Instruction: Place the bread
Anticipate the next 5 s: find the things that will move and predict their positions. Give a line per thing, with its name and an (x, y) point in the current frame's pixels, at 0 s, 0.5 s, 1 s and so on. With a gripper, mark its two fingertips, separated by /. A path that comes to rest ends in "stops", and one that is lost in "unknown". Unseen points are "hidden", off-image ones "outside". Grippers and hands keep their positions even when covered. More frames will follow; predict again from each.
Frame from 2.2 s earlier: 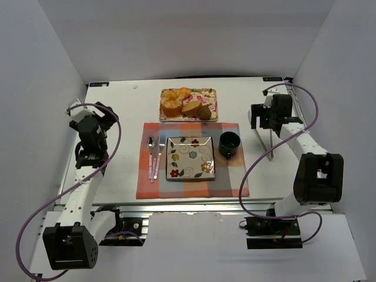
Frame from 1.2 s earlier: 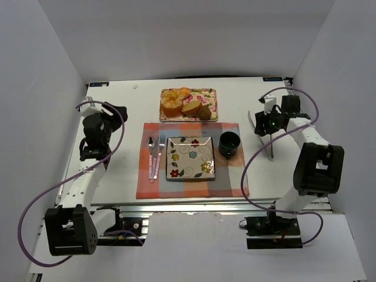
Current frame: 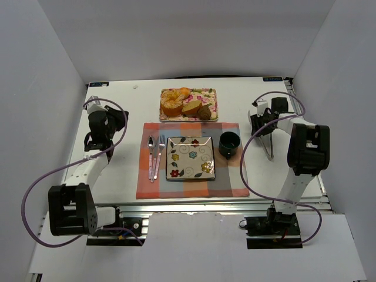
metal tongs: (264, 132) (259, 107) (218, 75) (189, 64) (181, 70) (179, 74) (172, 76) (160, 79) (143, 86) (131, 112) (122, 130)
robot's left gripper: (126, 113)/(127, 112) (149, 102)/(154, 96) (176, 82)/(179, 81) (186, 80)/(188, 79) (190, 80)/(191, 79) (193, 81)/(193, 81) (191, 85)/(192, 84) (184, 84)/(185, 83) (147, 94)/(150, 92) (123, 139)/(128, 137) (121, 139)/(127, 137)
robot's right gripper: (252, 135)/(258, 133) (252, 120)/(252, 120) (214, 70)/(214, 70) (183, 65)/(183, 65) (175, 70)/(175, 70) (174, 72)/(174, 72) (178, 78)/(178, 76) (190, 78)/(190, 74) (205, 81)/(214, 70) (217, 108)/(221, 102) (217, 110)/(221, 102)

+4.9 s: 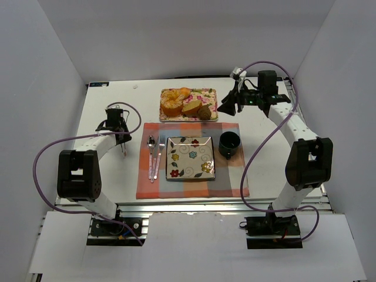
metal tongs: (122, 130) (122, 130) (122, 133) (122, 136) (122, 136) (136, 117) (176, 115) (181, 119) (182, 117) (183, 115) (182, 114)
robot's left gripper: (121, 140)/(126, 138) (120, 140)/(128, 137) (119, 143)/(129, 141) (120, 143)/(130, 140) (121, 143)/(130, 141) (136, 123)/(141, 121) (174, 124)/(181, 124) (176, 127)/(184, 130) (176, 123)/(184, 127) (178, 123)/(186, 126) (178, 123)/(182, 125)
robot's right gripper: (217, 109)/(221, 102) (217, 112)/(221, 105) (217, 113)/(221, 105) (217, 114)/(222, 106) (218, 113)/(223, 106) (218, 114)/(223, 107) (222, 112)/(227, 105) stops

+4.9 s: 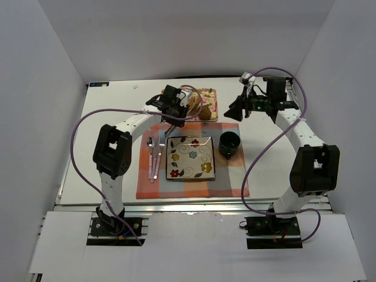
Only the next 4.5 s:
metal tongs: (183, 115) (182, 113) (179, 113) (176, 139) (175, 160) (175, 162) (171, 160) (150, 143) (129, 139) (120, 139)
yellow bread slice: (192, 105) (191, 103) (188, 102) (189, 126) (190, 147) (191, 152) (195, 155) stops
robot's left gripper: (178, 123)/(184, 125) (179, 122)/(182, 123) (179, 117)/(182, 118) (171, 153)/(174, 154) (170, 168)/(175, 171) (168, 170)/(175, 175) (171, 169)/(178, 173) (148, 146)/(150, 146) (117, 142)/(120, 142) (113, 146)/(127, 144)

